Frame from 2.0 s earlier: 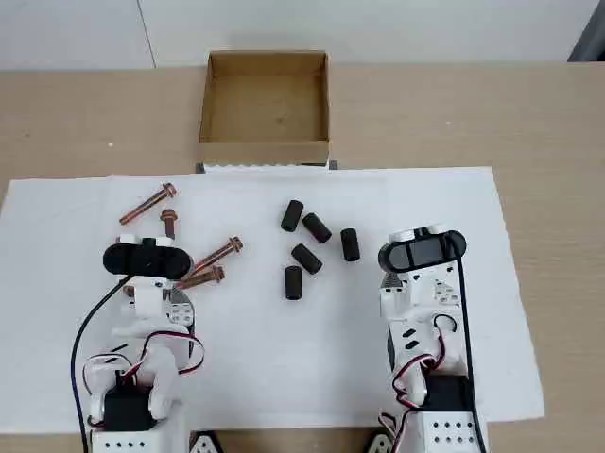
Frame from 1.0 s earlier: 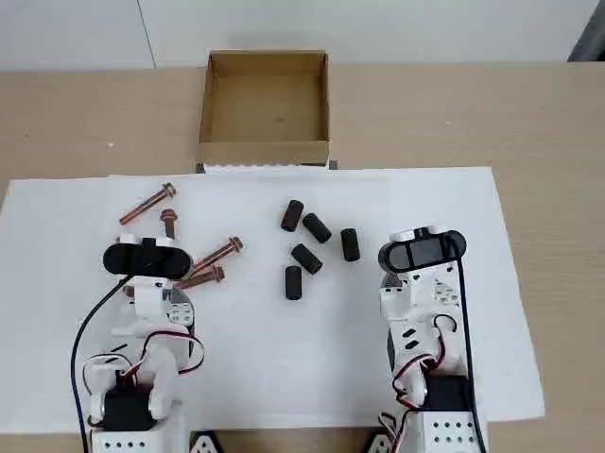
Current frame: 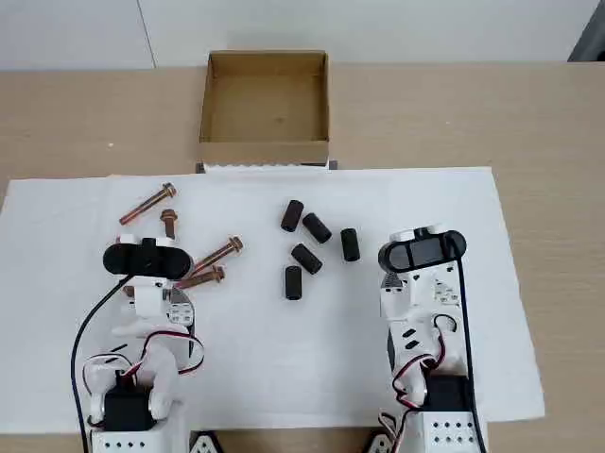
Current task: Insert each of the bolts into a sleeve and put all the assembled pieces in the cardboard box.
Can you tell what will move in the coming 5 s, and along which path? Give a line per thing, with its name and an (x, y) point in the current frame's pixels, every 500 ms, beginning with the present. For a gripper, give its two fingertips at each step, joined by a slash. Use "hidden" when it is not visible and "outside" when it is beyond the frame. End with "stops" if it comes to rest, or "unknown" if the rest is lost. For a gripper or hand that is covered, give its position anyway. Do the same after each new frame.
right gripper: (393, 258)/(401, 256) (393, 258)/(401, 256) (394, 257)/(402, 255) (397, 254)/(405, 252) (401, 250)/(408, 249) (412, 236)/(420, 235) (414, 210)/(423, 210) (377, 227)/(397, 224) (340, 244)/(370, 239) (338, 245)/(368, 240) (344, 246)/(364, 243)

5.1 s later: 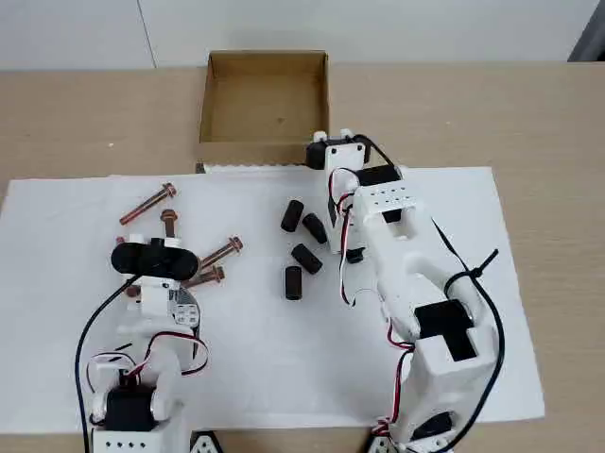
black cylindrical sleeve: (354, 246) (361, 242) (392, 254) (399, 251) (399, 253) (398, 260) (398, 266) (398, 266) (400, 267) (405, 267) (409, 268)
copper-colored flange bolt: (148, 204) (148, 204) (148, 204) (148, 204) hidden hidden (148, 204) hidden hidden hidden (197, 207)
left gripper: (171, 276)/(179, 277) (173, 276)/(181, 277) (160, 253)/(167, 254) (153, 207)/(161, 209) (145, 185)/(154, 188) (141, 188)/(152, 198) (139, 191)/(150, 206) (145, 192)/(154, 203) (157, 192)/(167, 200) (174, 191)/(184, 197) (190, 189)/(202, 194)
right gripper: (345, 246)/(363, 243) (352, 241)/(370, 238) (383, 251)/(402, 249) (389, 248)/(408, 246) (389, 250)/(408, 248) (389, 257)/(408, 255) (389, 263)/(407, 261) (389, 263)/(407, 261) (391, 265)/(410, 263) (395, 268)/(415, 265) (398, 271)/(420, 268)

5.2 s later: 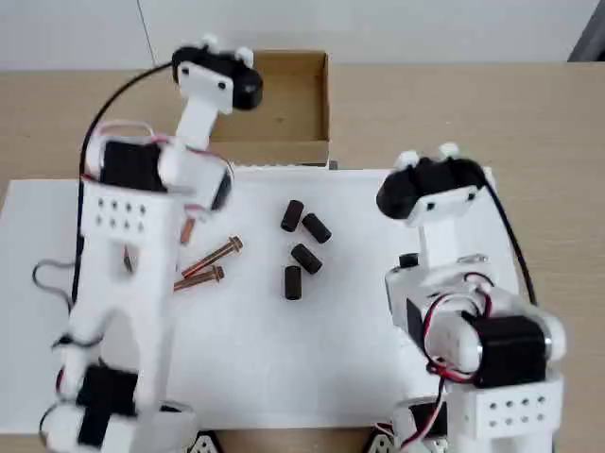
black cylindrical sleeve: (410, 268) hidden hidden (312, 310) (308, 303) (308, 304) (308, 305) (307, 307) (306, 306) (306, 304) (320, 296)
copper-colored flange bolt: (197, 207) (223, 223) (250, 239) (251, 229) (264, 239) (284, 260) (294, 269) (302, 294) (302, 296) (305, 301) (322, 299)
left gripper: (197, 189)/(209, 193) (217, 203)/(231, 203) (238, 217)/(252, 214) (233, 210)/(250, 201) (244, 220)/(262, 212) (266, 238)/(285, 233) (278, 248)/(297, 246) (287, 281)/(307, 284) (287, 283)/(312, 298) (282, 280)/(316, 312) (246, 265)/(273, 285)
right gripper: (400, 273)/(422, 269) (366, 288)/(386, 280) (332, 303)/(351, 292) (302, 316)/(320, 304) (298, 310)/(318, 298) (298, 310)/(318, 298) (298, 311)/(318, 299) (298, 313)/(317, 301) (297, 312)/(316, 300) (297, 310)/(316, 298) (310, 302)/(330, 291)

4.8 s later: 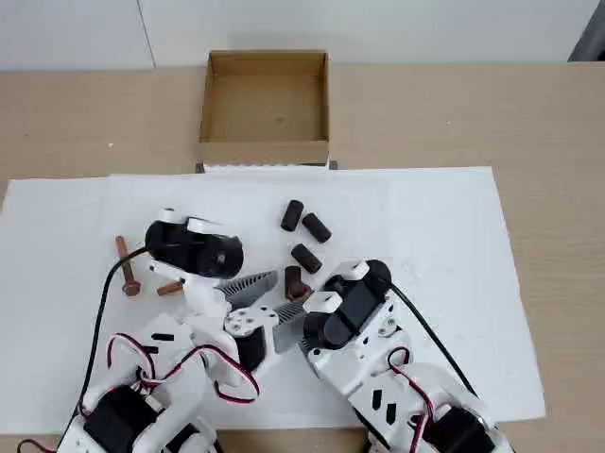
black cylindrical sleeve: (307, 304) (340, 283) (335, 241) (315, 180) (297, 98) (285, 94) hidden hidden hidden hidden (306, 114)
copper-colored flange bolt: (309, 308) (341, 286) (337, 244) (317, 184) (299, 102) (287, 97) hidden hidden hidden hidden (308, 100)
left gripper: (276, 275)/(310, 304) (202, 250)/(218, 256) (184, 258)/(194, 260) (181, 271)/(189, 273) (181, 271)/(189, 273) (182, 272)/(190, 274) (180, 271)/(188, 272) (177, 269)/(185, 271) stops
right gripper: (298, 310)/(317, 298) (329, 288)/(350, 279) (324, 246)/(346, 238) (304, 186)/(326, 178) (288, 103)/(307, 97) (278, 99)/(295, 93) (284, 121)/(304, 114) (291, 144)/(313, 136) (297, 166)/(322, 157) (305, 207)/(330, 197) (306, 230)/(330, 217)

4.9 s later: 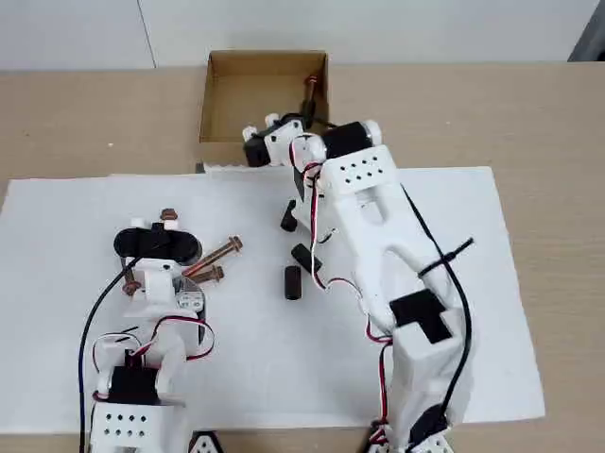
black cylindrical sleeve: (317, 227) (315, 227) (320, 220) (326, 213) hidden hidden hidden hidden hidden hidden hidden
left gripper: (175, 268)/(182, 270) (175, 268)/(182, 270) (175, 268)/(182, 270) (175, 268)/(182, 270) (177, 264)/(184, 265) (172, 250)/(180, 252) (146, 218)/(155, 218) (151, 215)/(166, 214) (154, 228)/(181, 226) (146, 228)/(174, 223) (151, 225)/(179, 222)
right gripper: (306, 229)/(332, 216) (306, 232)/(324, 220) (312, 225)/(329, 213) (317, 217)/(334, 206) (353, 216)/(370, 207) (400, 230)/(419, 223) (412, 281)/(433, 275) (429, 305)/(451, 299) (430, 311)/(452, 306) stops

